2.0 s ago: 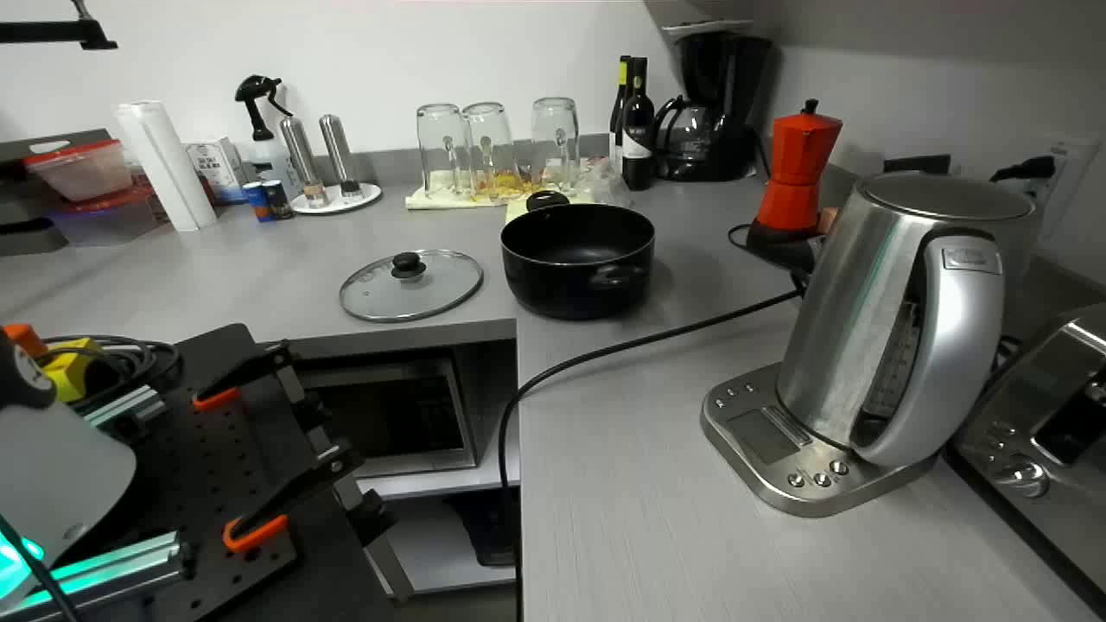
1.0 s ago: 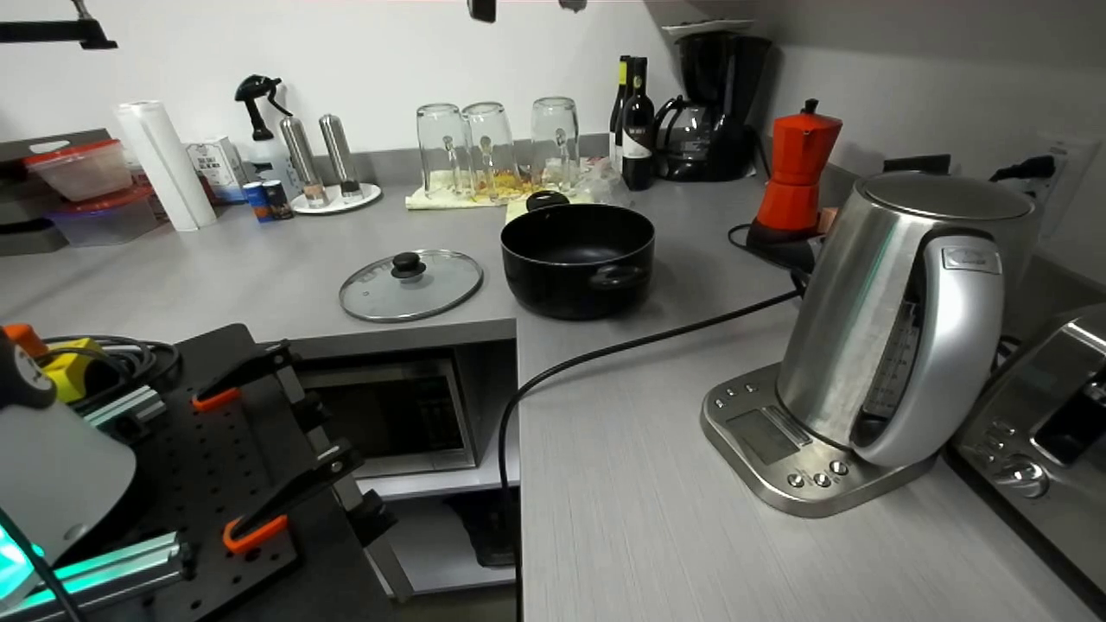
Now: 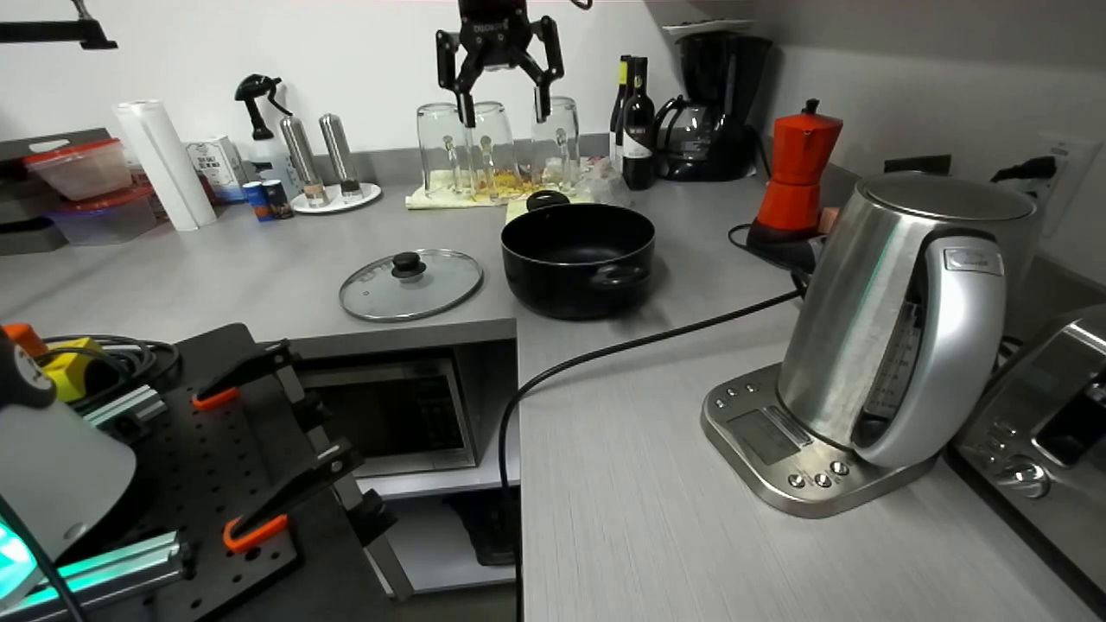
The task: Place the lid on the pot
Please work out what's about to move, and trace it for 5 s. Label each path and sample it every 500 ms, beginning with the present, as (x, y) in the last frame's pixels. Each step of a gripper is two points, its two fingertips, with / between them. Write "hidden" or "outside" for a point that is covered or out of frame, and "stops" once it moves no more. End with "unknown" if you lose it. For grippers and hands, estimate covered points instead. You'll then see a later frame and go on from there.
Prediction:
glass lid with black knob: (411, 283) (411, 283) (411, 283) (411, 283) (411, 283) (411, 283) (411, 283) (411, 283) (411, 283) (412, 279) (415, 258)
gripper: (542, 124)/(476, 131) (543, 161)/(483, 168) (524, 190)/(471, 200) (492, 211)/(444, 225) (466, 229)/(420, 243) (441, 248)/(394, 261) (427, 249)/(385, 263) (426, 248)/(385, 261) (425, 254)/(386, 266) (419, 259)/(398, 266) (419, 257)/(398, 264)

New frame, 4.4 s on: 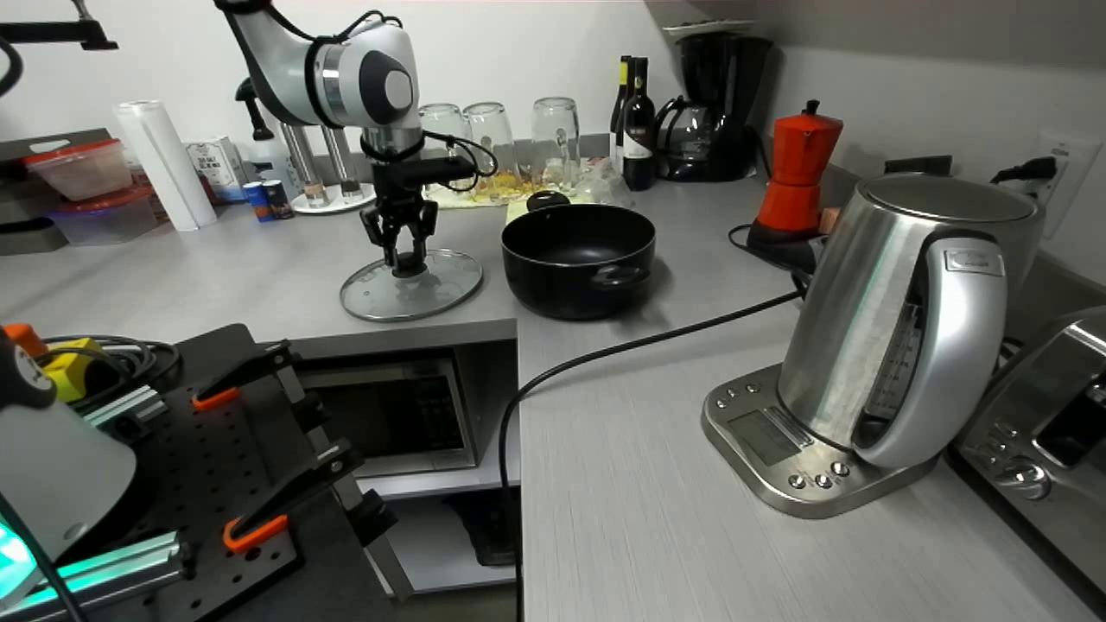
glass lid with black knob: (411, 283) (415, 263) (418, 242) (433, 213) (475, 177) (518, 162) (545, 166) (560, 182) (575, 199) (581, 210) (583, 216)
gripper: (419, 260)/(396, 267) (419, 259)/(398, 265) (420, 234)/(398, 241) (433, 188)/(411, 195) (481, 150)/(457, 157) (523, 134)/(497, 140) (564, 136)/(535, 139) (587, 154)/(558, 155) (592, 178)/(564, 178) (594, 185)/(565, 185) (594, 195)/(565, 194)

